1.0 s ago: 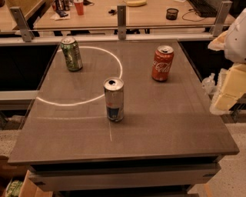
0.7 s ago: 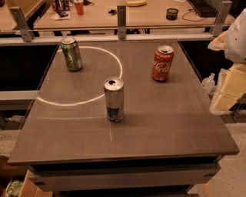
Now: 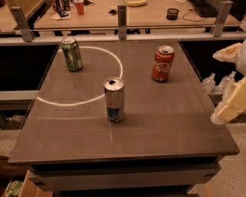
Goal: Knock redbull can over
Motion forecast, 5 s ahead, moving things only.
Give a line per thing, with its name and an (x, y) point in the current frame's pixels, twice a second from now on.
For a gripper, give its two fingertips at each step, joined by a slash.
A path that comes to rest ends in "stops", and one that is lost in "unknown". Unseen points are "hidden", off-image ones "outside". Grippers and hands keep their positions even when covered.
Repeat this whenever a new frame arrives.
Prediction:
robot gripper: (214, 56)/(213, 120) (212, 67)/(207, 131) (198, 72)/(194, 139) (183, 73)/(179, 144) (175, 77)/(168, 147) (160, 78)/(150, 143) (145, 77)/(131, 137) (132, 78)/(118, 135) (121, 79)/(107, 133) (113, 81)/(99, 128) (106, 88)/(96, 116)

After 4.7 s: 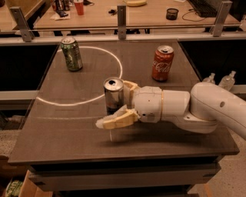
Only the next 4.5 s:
silver and blue Red Bull can: (114, 100) (112, 102) (111, 92) (110, 76) (108, 70) (108, 79) (110, 91) (113, 100) (115, 104) (116, 104)
robot gripper: (109, 82)/(97, 124) (104, 91)/(95, 112) (101, 86)/(95, 98) (99, 72)/(94, 85) (93, 63)/(93, 83) (91, 76)/(97, 94) (94, 88)/(105, 105) (99, 97)/(113, 114) (102, 101)/(118, 116) (103, 102)/(121, 116)

